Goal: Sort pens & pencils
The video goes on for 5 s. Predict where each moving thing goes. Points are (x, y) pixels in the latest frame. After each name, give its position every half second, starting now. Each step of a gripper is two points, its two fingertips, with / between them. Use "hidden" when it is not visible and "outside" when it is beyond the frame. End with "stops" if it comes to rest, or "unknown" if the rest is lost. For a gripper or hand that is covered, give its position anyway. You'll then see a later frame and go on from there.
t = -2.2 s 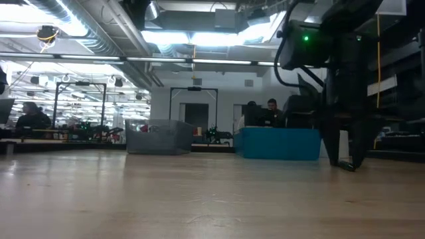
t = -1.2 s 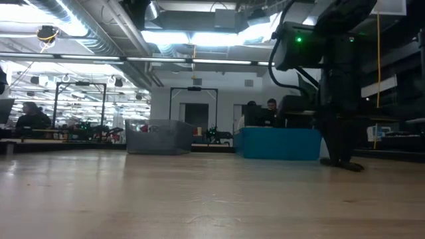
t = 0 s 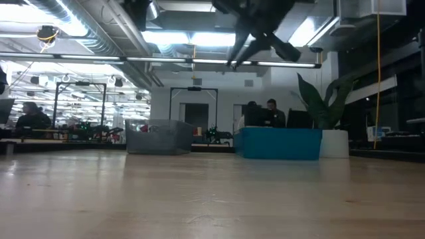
black marker pen: (232, 65) (227, 62) (216, 57) (206, 50) (201, 43) (197, 39) (193, 35) (191, 33) (191, 33) (190, 31) (184, 37)
robot's left gripper: (141, 31)/(143, 31) (154, 57)/(157, 56) (172, 83)/(174, 79) (179, 45)/(180, 38) (186, 30)/(186, 21) (194, 28)/(193, 19) (194, 29)/(194, 21) (197, 29)/(197, 20) (200, 31)/(200, 23) (201, 26)/(201, 23) (199, 24)/(199, 22)
robot's right gripper: (228, 69)/(230, 71) (223, 62)/(225, 63) (212, 56)/(213, 58) (203, 48)/(205, 50) (199, 42)/(201, 44) (197, 37)/(198, 39) (194, 32)/(195, 34) (192, 26)/(193, 28) (191, 25)/(192, 27) (190, 24)/(191, 26) (189, 22)/(192, 27)

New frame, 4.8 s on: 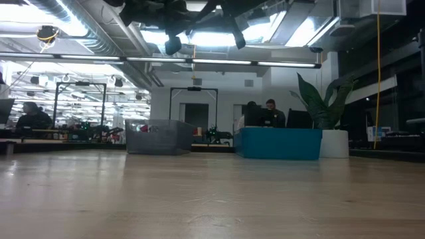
black marker pen: (189, 30) (177, 47) (165, 76) (156, 108) (154, 116) (153, 116) hidden hidden hidden hidden hidden
robot's left gripper: (200, 24)/(200, 22) (196, 29)/(196, 27) (172, 76)/(172, 74) (165, 111)/(166, 110) (163, 115)/(164, 114) (162, 114)/(164, 113) (170, 101)/(175, 96) (151, 17)/(155, 10) outside outside outside
robot's right gripper: (190, 23)/(191, 26) (189, 21)/(192, 27) (189, 21)/(191, 26) (187, 19)/(190, 25) (186, 15)/(188, 21) (186, 13)/(187, 19) (186, 15)/(188, 21) outside outside outside outside

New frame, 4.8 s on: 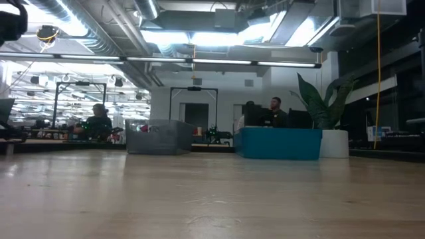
robot's left gripper: outside outside outside outside outside outside outside outside (69, 23)/(70, 22) (91, 34)/(91, 34) (111, 33)/(111, 33)
robot's right gripper: outside outside outside outside outside outside outside outside (350, 12)/(348, 15) (341, 41)/(338, 45) (337, 52)/(334, 56)

